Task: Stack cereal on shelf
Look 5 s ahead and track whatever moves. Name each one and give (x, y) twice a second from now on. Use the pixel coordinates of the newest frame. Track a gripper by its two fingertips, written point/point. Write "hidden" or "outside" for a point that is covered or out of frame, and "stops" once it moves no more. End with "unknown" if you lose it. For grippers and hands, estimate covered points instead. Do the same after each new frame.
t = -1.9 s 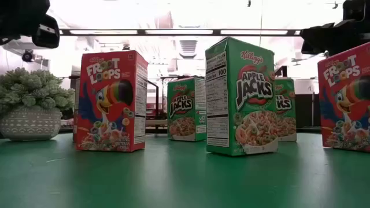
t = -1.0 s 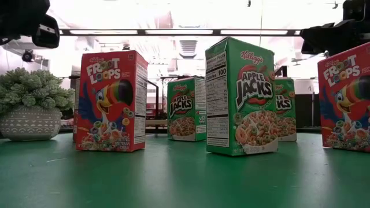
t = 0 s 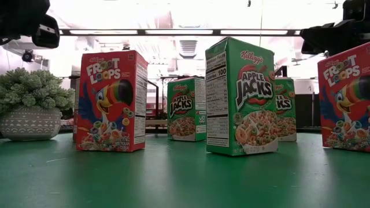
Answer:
robot's left gripper: (46, 2)/(46, 2) (46, 2)/(45, 2) (46, 2)/(46, 2) (46, 2)/(46, 2) outside outside outside outside outside (177, 14)/(177, 14) (190, 56)/(186, 53)
robot's right gripper: (300, 45)/(300, 45) (300, 45)/(300, 45) (300, 45)/(300, 45) (300, 45)/(300, 45) (299, 39)/(299, 39) (302, 13)/(302, 13) (293, 15)/(293, 15) outside outside (298, 1)/(298, 1) (294, 10)/(294, 10)

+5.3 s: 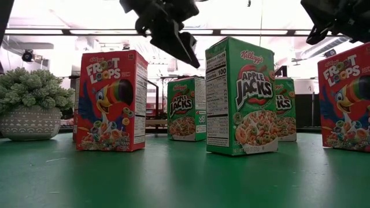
green Apple Jacks cereal box: (187, 109) (187, 109) (186, 109) (186, 109) (187, 109) (188, 110) (189, 109) (189, 109) (188, 108) (188, 95) (187, 78)
robot's left gripper: (197, 67)/(188, 63) (194, 85)/(186, 82) (191, 76)/(184, 72) (187, 79)/(179, 75) (190, 85)/(181, 81) (191, 84)/(179, 82) (196, 83)/(187, 82) (196, 85)/(187, 84) (194, 90)/(185, 90) (195, 77)/(188, 75) (192, 56)/(187, 55)

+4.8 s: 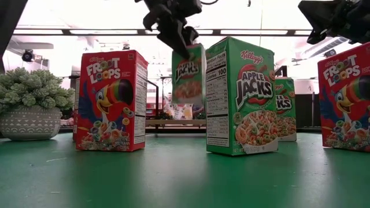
green Apple Jacks cereal box: (188, 75) (184, 83) (180, 91) (177, 98) (176, 102) stops
robot's left gripper: (194, 58)/(188, 56) (186, 66)/(183, 66) (180, 83)/(178, 84) (178, 88)/(177, 88) (177, 88)/(175, 88) (180, 69)/(179, 68) (189, 49)/(186, 45) (174, 14)/(168, 5) (159, 15)/(156, 8) (157, 24)/(157, 20) (160, 31)/(160, 28)
robot's right gripper: (291, 16)/(291, 16) (291, 17)/(291, 17) (291, 17)/(291, 17) (290, 18)/(290, 18) (290, 18)/(290, 18) (291, 15)/(291, 15) (292, 11)/(292, 12) outside (260, 1)/(260, 1) (246, 14)/(246, 14) (262, 31)/(262, 31)

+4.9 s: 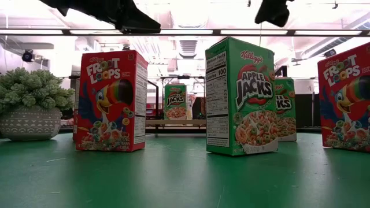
red Froot Loops cereal box: (350, 98) (350, 98) (350, 98) (350, 98) (351, 98) (351, 95) (343, 74) (320, 12) (229, 12) (218, 69) (212, 92)
robot's left gripper: (160, 30)/(159, 27) (160, 31)/(159, 27) (160, 31)/(160, 27) (161, 29)/(160, 26) (161, 29)/(160, 26) (161, 28)/(160, 25) (161, 28)/(160, 25) (161, 27)/(160, 24) (158, 23)/(159, 20) (151, 30)/(156, 29) (150, 32)/(155, 31)
robot's right gripper: (256, 24)/(256, 24) (266, 39)/(266, 40) (332, 24)/(334, 26) (357, 34)/outside (344, 58)/(366, 65) (355, 66)/(366, 69) (358, 39)/(365, 47) outside outside/(235, 8) (216, 61)/(218, 62) (214, 84)/(213, 83)

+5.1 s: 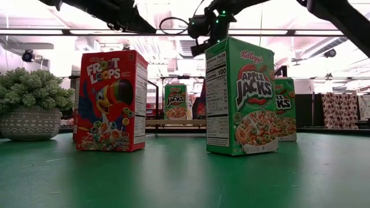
robot's right gripper: (212, 87)/(211, 86) (207, 88)/(207, 86) (207, 69)/(208, 69) (176, 67)/(177, 67) (163, 79)/(163, 79) (170, 89)/(170, 89) (169, 101)/(169, 101) (168, 101)/(168, 101) (172, 104)/(172, 104) (169, 92)/(169, 92) (194, 85)/(194, 85)

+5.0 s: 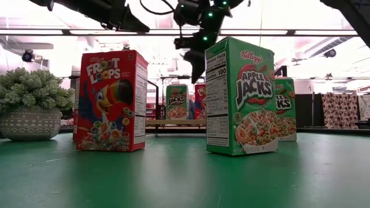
robot's left gripper: (144, 31)/(148, 30) (144, 31)/(148, 30) (144, 31)/(148, 30) (144, 31)/(148, 30) (144, 31)/(148, 30) (144, 31)/(148, 30) (144, 31)/(148, 30) (144, 31)/(148, 30) (151, 18)/(154, 10) outside outside
robot's right gripper: (193, 84)/(193, 84) (198, 104)/(198, 104) (201, 106)/(201, 106) (206, 107)/(206, 107) (201, 91)/(201, 91) (224, 64)/(224, 64) (244, 54)/(243, 63) (299, 39)/(299, 54) (362, 5)/(340, 25) outside outside

